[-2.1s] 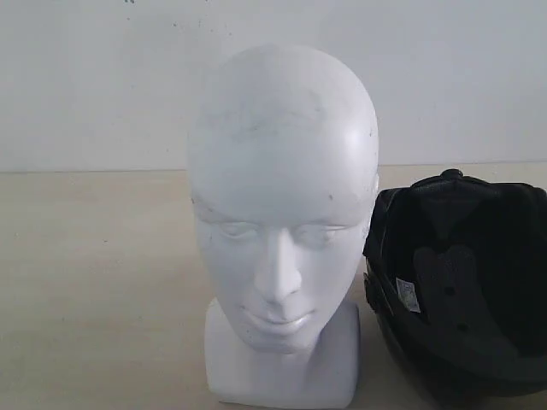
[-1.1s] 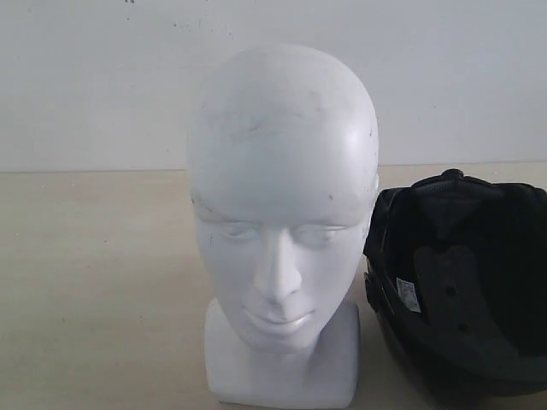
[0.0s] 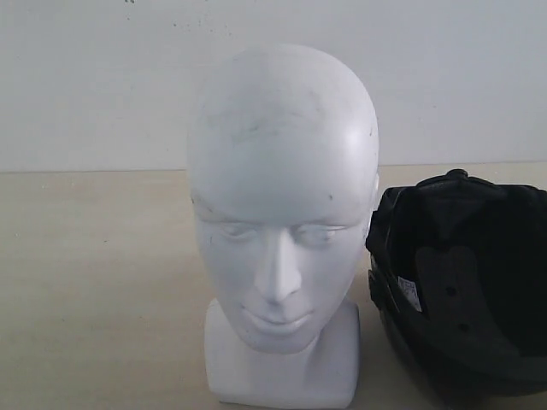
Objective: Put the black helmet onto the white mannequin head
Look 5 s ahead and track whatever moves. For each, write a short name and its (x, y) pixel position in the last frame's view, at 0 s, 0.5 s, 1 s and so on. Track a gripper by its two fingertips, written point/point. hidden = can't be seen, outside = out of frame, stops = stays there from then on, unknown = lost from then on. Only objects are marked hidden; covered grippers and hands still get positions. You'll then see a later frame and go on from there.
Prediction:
black helmet with tinted visor: (472, 284) (472, 284) (470, 284) (470, 284) (470, 284) (470, 284) (478, 285) (517, 292) (539, 302) (528, 293) (513, 275)
robot's right gripper: outside outside outside outside (438, 300)/(439, 300) (401, 314)/(482, 287) (375, 336)/(434, 316) (452, 288)/(484, 285) (442, 276)/(474, 272) (458, 254)/(492, 251) (423, 222)/(455, 215)

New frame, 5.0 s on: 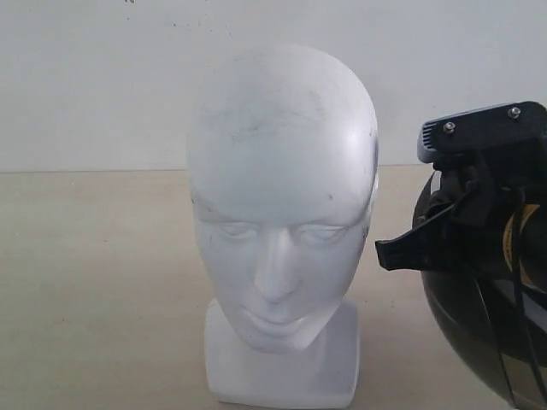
black helmet with tinted visor: (513, 275) (494, 209) (499, 131) (497, 33) (496, 6) (455, 21) (465, 12) (460, 6) (454, 3) (457, 3) (444, 3)
robot's right gripper: (423, 222)/(455, 215) (405, 196)/(434, 181) (422, 158)/(451, 138) (418, 30)/outside outside outside outside stops

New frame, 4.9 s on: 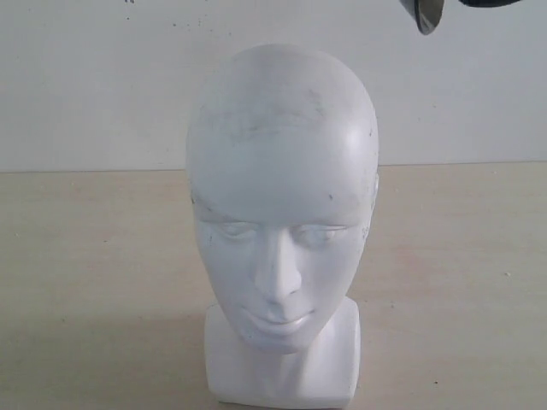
black helmet with tinted visor: (453, 3) (408, 2) (222, 4) (146, 56) (115, 77) (112, 86) (111, 92) (115, 111) (162, 124) (188, 120) (214, 115)
robot's right gripper: outside outside outside outside outside outside outside outside outside outside outside/(385, 8)

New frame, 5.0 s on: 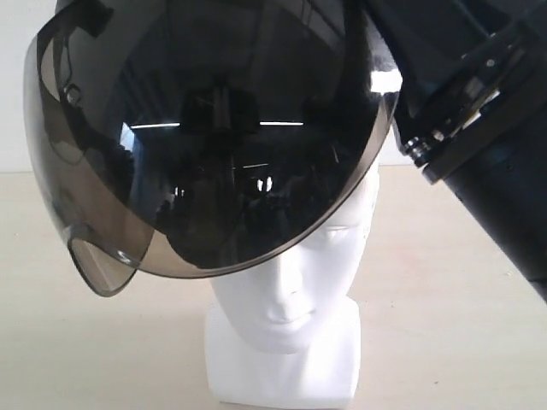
black helmet with tinted visor: (214, 115) (220, 113) (245, 125) (264, 142) (270, 157) (273, 166) stops
robot's right gripper: outside/(385, 8) outside/(397, 7) outside/(428, 43) (467, 59)/(468, 103) (505, 91)/(505, 91) outside outside outside outside outside outside

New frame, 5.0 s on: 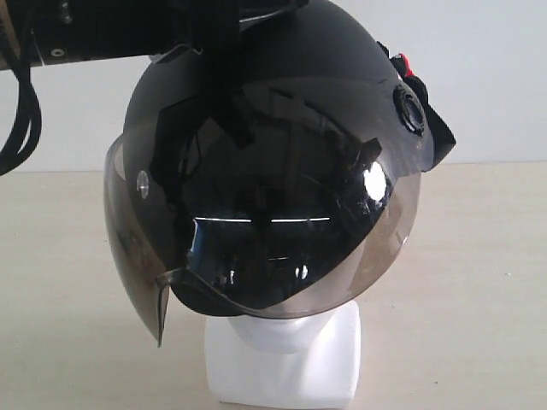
robot's left gripper: outside outside outside outside outside outside outside (255, 16)/(257, 17) (249, 13)/(251, 14) (244, 11)/(247, 11) outside
robot's right gripper: outside outside (538, 60)/(539, 60) (469, 64)/(507, 68) (442, 104)/(477, 112) (429, 127)/(463, 135) (446, 151)/(446, 151) (452, 204)/(452, 204) (439, 146)/(506, 145) (510, 16)/(525, 18) outside

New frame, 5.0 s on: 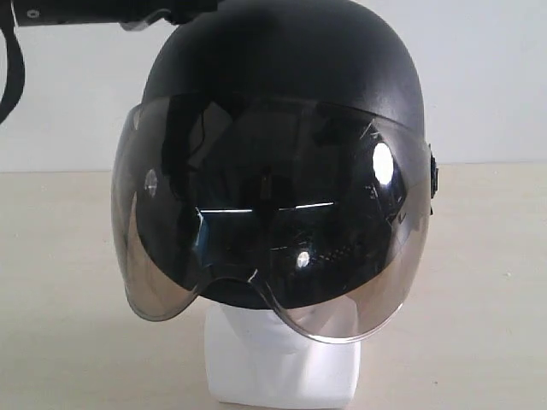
black helmet with tinted visor: (273, 167) (273, 164) (276, 169) (277, 175) (277, 178) (277, 178) (277, 178) (277, 178) (277, 178) (288, 174) (281, 178)
robot's left gripper: outside outside outside outside outside outside (88, 46)/(90, 46) outside (76, 33)/(77, 33) (92, 86)/(93, 87) (82, 75)/(82, 76)
robot's right gripper: outside (297, 43)/(298, 43) (254, 87)/(254, 87) (250, 164)/(250, 164) (275, 219)/(275, 218) outside outside outside (496, 63)/(496, 63) (442, 86)/(442, 86) (438, 90)/(438, 90)

